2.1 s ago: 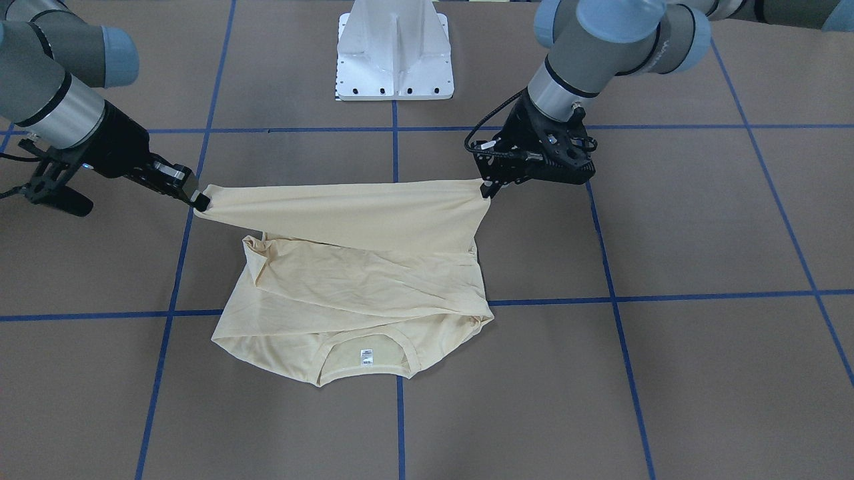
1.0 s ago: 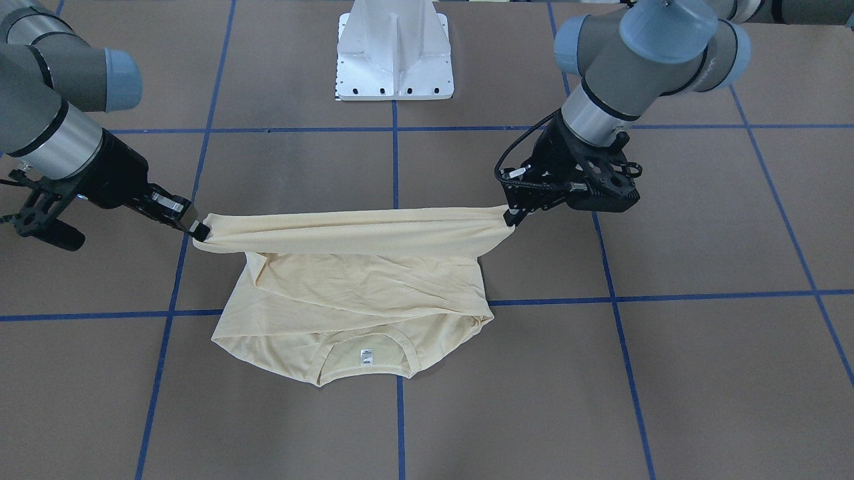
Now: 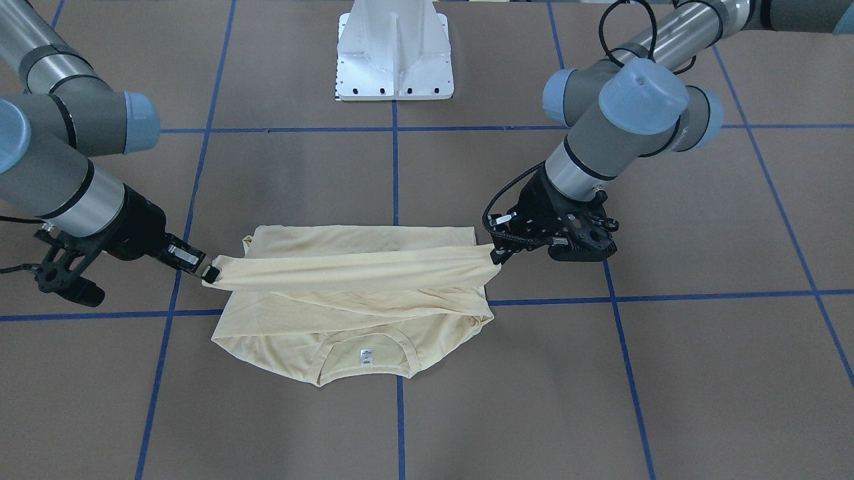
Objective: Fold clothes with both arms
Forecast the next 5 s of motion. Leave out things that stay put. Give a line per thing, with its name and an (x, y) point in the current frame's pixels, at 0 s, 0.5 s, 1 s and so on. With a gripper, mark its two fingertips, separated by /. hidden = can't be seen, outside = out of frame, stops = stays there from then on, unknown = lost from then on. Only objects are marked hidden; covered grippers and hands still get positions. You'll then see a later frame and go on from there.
robot's left gripper: (495, 260)/(494, 260) (479, 287)/(478, 287) (466, 315)/(465, 315) (465, 327)/(465, 327) (474, 331)/(473, 331) (482, 333)/(481, 333) (481, 333)/(480, 333) (474, 333)/(473, 333) (468, 331)/(467, 331) (490, 330)/(454, 334) (501, 315)/(454, 319)
robot's right gripper: (215, 276)/(215, 276) (224, 304)/(224, 304) (221, 331)/(221, 331) (236, 346)/(235, 346) (237, 348)/(236, 348) (229, 349)/(229, 348) (228, 349)/(227, 348) (232, 349)/(231, 348) (234, 350)/(232, 349) (242, 361)/(212, 346) (246, 342)/(206, 324)

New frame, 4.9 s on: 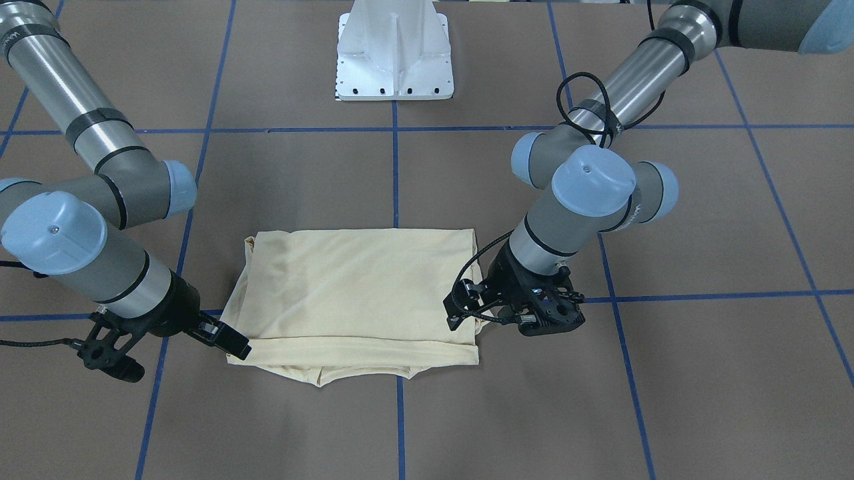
cream T-shirt: (356, 303) (356, 303) (356, 303) (356, 303) (356, 303) (359, 296) (362, 289) (364, 283) (366, 277) stops
robot's left gripper: (498, 321)/(452, 325) (508, 300)/(460, 303) (509, 297)/(462, 300) (509, 297)/(462, 300) (510, 297)/(463, 300) (512, 298)/(465, 301) (512, 297)/(465, 301) (511, 296)/(464, 299) (511, 295)/(464, 298) (532, 285)/(487, 286) (513, 256)/(473, 255)
robot's right gripper: (246, 353)/(206, 334) (252, 293)/(213, 281) (281, 253)/(242, 245) (282, 250)/(245, 243) (269, 250)/(262, 249) (282, 229)/(280, 228) (314, 186)/(313, 185) (319, 180)/(317, 180) (323, 183)/(308, 181) (319, 191)/(283, 187) (299, 208)/(262, 202)

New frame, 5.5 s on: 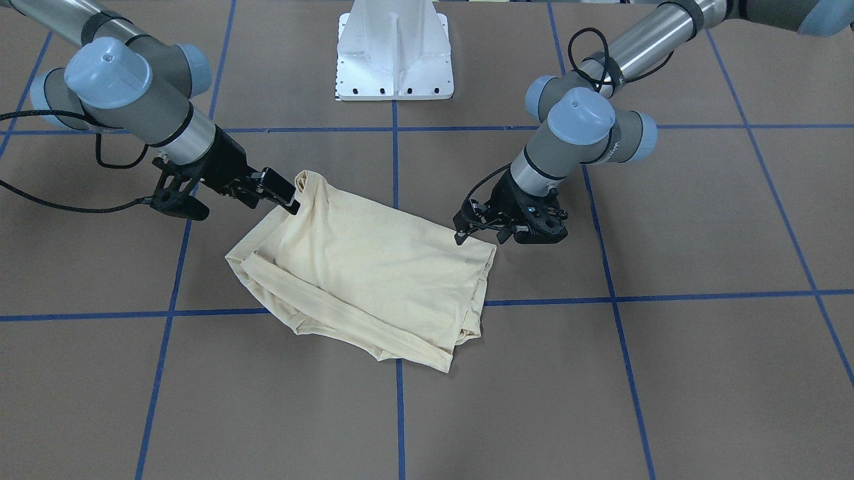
cream T-shirt: (366, 275) (366, 275) (366, 275) (369, 276) (372, 277) (375, 279) (388, 299) (401, 320) (414, 340) stops
robot's left gripper: (497, 242)/(458, 242) (498, 243)/(460, 244) (499, 247)/(464, 249) (492, 249)/(466, 251) (481, 253)/(478, 253) (497, 270)/(496, 270) (507, 329)/(506, 329) (499, 388)/(498, 388) (512, 423)/(503, 426) (558, 407)/(511, 417) (570, 333)/(526, 332)
robot's right gripper: (297, 211)/(259, 206) (297, 211)/(259, 206) (297, 212)/(259, 207) (295, 213)/(257, 208) (294, 214)/(256, 209) (291, 215)/(254, 210) (289, 217)/(252, 211) (286, 219)/(249, 213) (288, 224)/(251, 217) (310, 228)/(269, 223) (349, 239)/(299, 244)

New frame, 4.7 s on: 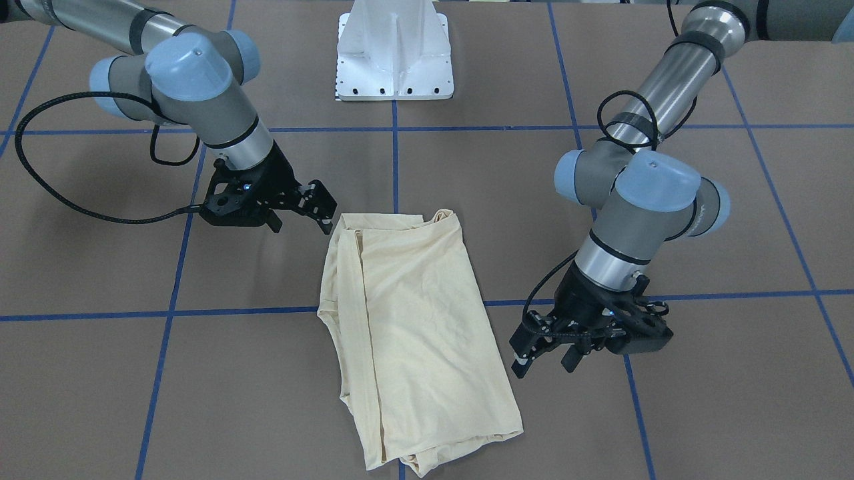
robot's left gripper: (563, 372)/(517, 377) (571, 317)/(527, 315) (568, 309)/(524, 306) (565, 307)/(522, 304) (563, 305)/(519, 301) (556, 298)/(513, 293) stops
robot's right gripper: (328, 231)/(281, 230) (361, 241)/(312, 251) (371, 238)/(326, 249) (364, 244)/(323, 253) (356, 251)/(310, 260) (320, 267)/(271, 275) (321, 279)/(269, 289) (375, 294)/(325, 305) (377, 291)/(343, 300) (372, 288)/(350, 294) (359, 290)/(348, 293)

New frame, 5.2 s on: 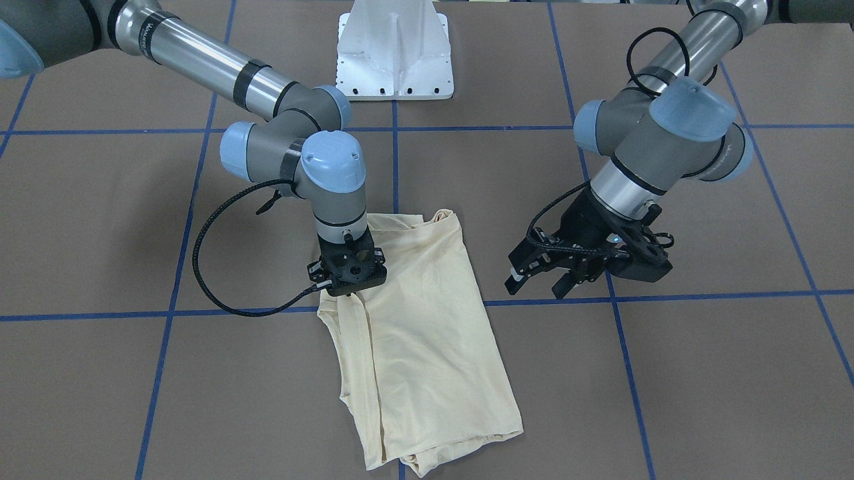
robot's left gripper: (553, 296)/(509, 291) (553, 296)/(510, 291) (553, 297)/(509, 292) (552, 296)/(509, 291) (552, 294)/(508, 287) (551, 287)/(505, 275) (547, 281)/(500, 266) (544, 280)/(497, 265) (544, 280)/(497, 265) (543, 280)/(496, 265) (525, 265)/(481, 252)
robot's right gripper: (352, 292)/(350, 293) (336, 296)/(336, 296) (311, 289)/(303, 291) (329, 286)/(288, 294) (351, 315)/(299, 325) (376, 349)/(325, 359) (369, 358)/(319, 369) (345, 371)/(293, 383) (328, 379)/(275, 391) (301, 392)/(245, 406) (321, 376)/(264, 392)

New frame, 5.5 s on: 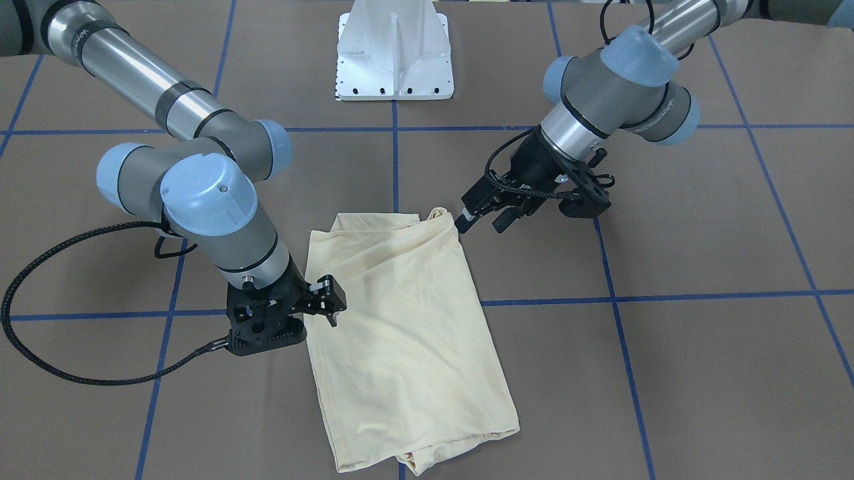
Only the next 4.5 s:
robot's left gripper: (494, 230)/(459, 230) (473, 205)/(446, 216) (460, 192)/(434, 204) (459, 193)/(434, 206) (458, 203)/(432, 218) (451, 213)/(427, 230) (450, 216)/(427, 231) (446, 220)/(432, 229) (438, 222)/(435, 224) (438, 222)/(436, 223)
robot's right gripper: (332, 323)/(276, 335) (328, 289)/(274, 299) (330, 285)/(276, 295) (332, 285)/(277, 295) (331, 285)/(277, 295) (330, 286)/(276, 296) stops

